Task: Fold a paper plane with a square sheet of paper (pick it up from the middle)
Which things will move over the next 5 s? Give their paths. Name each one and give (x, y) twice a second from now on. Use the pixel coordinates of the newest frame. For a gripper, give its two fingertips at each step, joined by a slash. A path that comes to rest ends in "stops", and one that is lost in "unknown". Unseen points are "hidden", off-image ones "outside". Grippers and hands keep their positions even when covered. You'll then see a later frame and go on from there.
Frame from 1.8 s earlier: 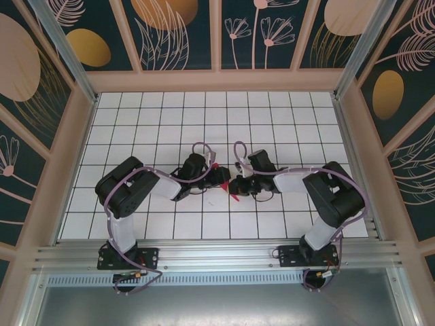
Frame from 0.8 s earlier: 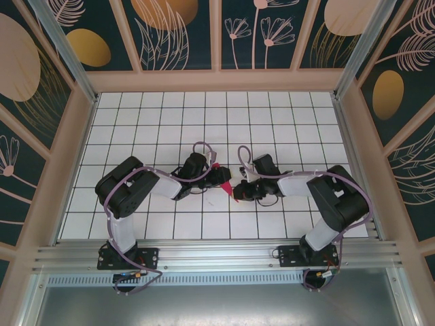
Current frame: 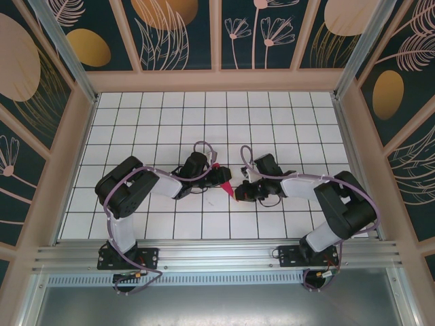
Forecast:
robot's left gripper: (226, 177)/(231, 175) (226, 178)/(232, 175) (226, 177)/(232, 175) (226, 177)/(232, 175) (225, 177)/(232, 174) (223, 170)/(230, 168) (219, 175)/(225, 174) (216, 175)/(222, 173) (217, 175)/(223, 174) (217, 175)/(223, 173) (212, 169)/(218, 168)
robot's right gripper: (234, 197)/(235, 197) (236, 200)/(237, 200) (231, 188)/(234, 188) (230, 187)/(233, 188) (232, 188)/(232, 188) (232, 188)/(232, 188) (232, 188)/(232, 188) (231, 188)/(231, 188) (230, 182)/(231, 182) (227, 189)/(227, 189) (227, 190)/(227, 190)

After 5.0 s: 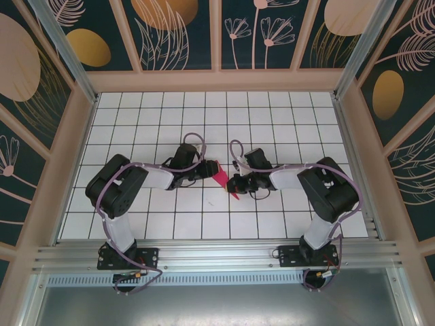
red folded paper plane: (220, 177) (220, 177) (220, 176) (220, 176) (220, 176) (220, 176) (220, 176) (218, 176) (211, 178) (209, 179) (208, 178)
robot's left gripper: (212, 169)/(218, 168) (206, 163)/(212, 161) (196, 153)/(202, 151) (193, 167)/(199, 165) (206, 176)/(211, 175) (210, 178)/(215, 176) (209, 177)/(216, 174) (209, 177)/(216, 174) (194, 174)/(200, 170) (181, 178)/(188, 173) (182, 181)/(190, 177)
robot's right gripper: (227, 190)/(227, 190) (227, 190)/(227, 190) (227, 189)/(227, 189) (226, 175)/(229, 175) (224, 179)/(229, 178) (227, 181)/(232, 181) (227, 179)/(233, 179) (226, 186)/(231, 185) (218, 187)/(220, 186) (215, 188)/(219, 187) (213, 186)/(214, 185)

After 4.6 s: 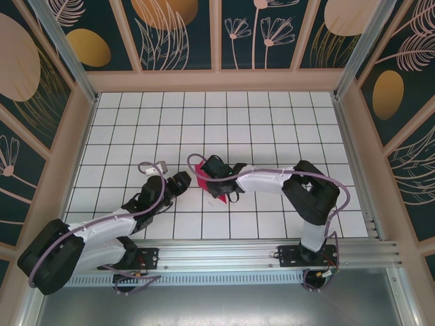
red folded paper plane: (209, 179) (207, 177) (226, 168) (227, 173) (228, 173) (228, 172) (228, 172) (226, 174) (221, 175) stops
robot's left gripper: (181, 179)/(188, 174) (182, 181)/(190, 177) (182, 179)/(190, 174) (183, 181)/(191, 176) (183, 180)/(192, 176) (183, 179)/(191, 175) (176, 178)/(187, 174) (167, 178)/(179, 173) (164, 180)/(177, 174) (139, 167)/(163, 160) (108, 161)/(133, 152)
robot's right gripper: (214, 188)/(218, 186) (214, 185)/(214, 185) (229, 173)/(230, 173) (229, 179)/(231, 179) (226, 174)/(233, 173) (227, 155)/(237, 154) (228, 170)/(237, 169) (227, 174)/(232, 174) (218, 176)/(225, 175) (255, 131)/(281, 137) (296, 156)/(319, 162)

